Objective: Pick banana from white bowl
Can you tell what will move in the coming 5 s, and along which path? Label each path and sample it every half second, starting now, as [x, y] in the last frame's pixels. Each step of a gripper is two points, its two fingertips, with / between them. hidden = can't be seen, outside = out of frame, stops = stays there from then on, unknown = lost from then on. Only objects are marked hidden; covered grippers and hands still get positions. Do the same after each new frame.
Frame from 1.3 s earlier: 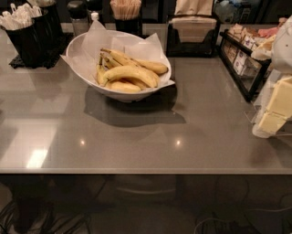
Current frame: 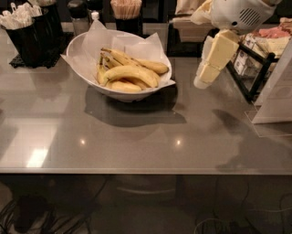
robot gripper: [200, 85]/[193, 19] [190, 84]/[190, 23] [181, 83]/[187, 26] [163, 86]/[165, 42] [157, 80]/[159, 56] [149, 74]/[150, 62] [143, 80]/[146, 59] [141, 84]/[146, 59] [140, 85]/[146, 63] [140, 83]/[145, 65] [142, 82]/[146, 67]

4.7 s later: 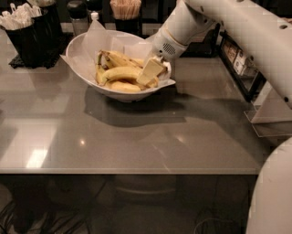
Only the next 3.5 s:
curved yellow banana: [130, 75] [132, 75] [135, 75] [138, 72] [140, 63] [144, 58] [156, 64] [168, 70]
robot gripper: [140, 83]/[145, 66] [143, 82]/[147, 67] [146, 81]/[149, 68] [150, 77]/[151, 65] [154, 61]/[153, 50] [160, 52]/[158, 39] [172, 56]/[170, 42] [184, 59]/[182, 45]

